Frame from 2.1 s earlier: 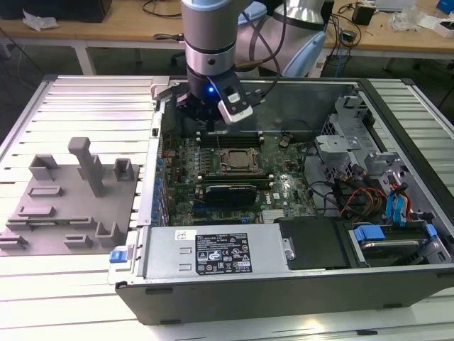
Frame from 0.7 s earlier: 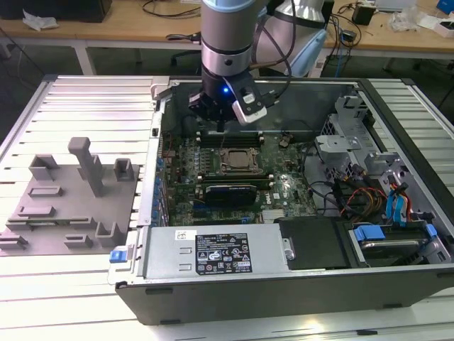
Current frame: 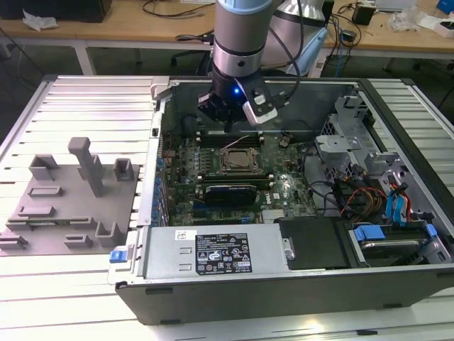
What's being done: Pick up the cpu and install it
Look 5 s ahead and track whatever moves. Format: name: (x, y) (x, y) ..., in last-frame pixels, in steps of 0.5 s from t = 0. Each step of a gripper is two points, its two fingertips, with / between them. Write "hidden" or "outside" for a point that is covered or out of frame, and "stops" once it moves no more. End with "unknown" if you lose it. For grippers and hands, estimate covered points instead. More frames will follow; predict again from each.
gripper: (228, 130)/(228, 130) (228, 133)/(228, 133) (228, 135)/(228, 135) (228, 137)/(228, 137) (229, 139)/(229, 138) (231, 141)/(230, 141) (233, 141)/(233, 141) (236, 142)/(235, 142) stops

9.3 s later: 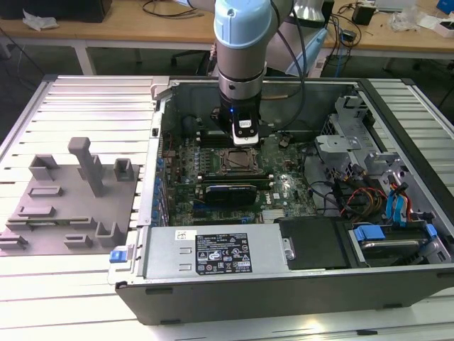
gripper: (240, 146)/(240, 146) (240, 146)/(240, 146) (240, 145)/(240, 145) (240, 143)/(239, 143) (240, 142)/(240, 142) (240, 139)/(240, 139) (241, 135)/(240, 135) (241, 135)/(240, 135) (241, 136)/(241, 136) stops

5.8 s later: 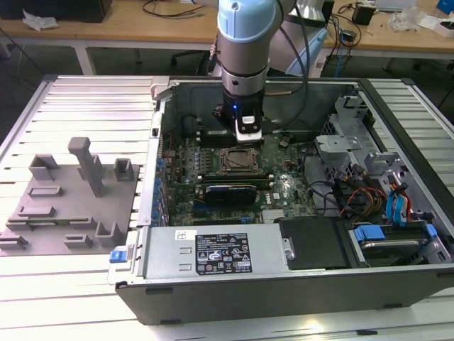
gripper: (242, 143)/(242, 143) (242, 146)/(242, 146) (243, 148)/(243, 148) (245, 148)/(245, 148) (245, 149)/(245, 149) (246, 147)/(246, 147) (246, 144)/(246, 144) (247, 143)/(247, 143) (248, 149)/(247, 149) (248, 153)/(248, 153) (248, 153)/(248, 153)

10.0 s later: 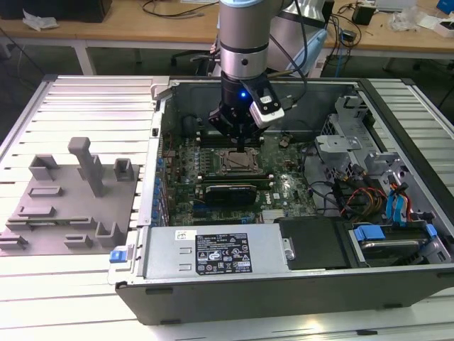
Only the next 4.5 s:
gripper: (241, 151)/(241, 151) (241, 151)/(241, 151) (241, 151)/(241, 151) (242, 154)/(242, 154) (242, 157)/(242, 157) (243, 162)/(243, 162) (243, 165)/(243, 165) (242, 165)/(242, 165) (239, 165)/(239, 165) (238, 166)/(238, 166)

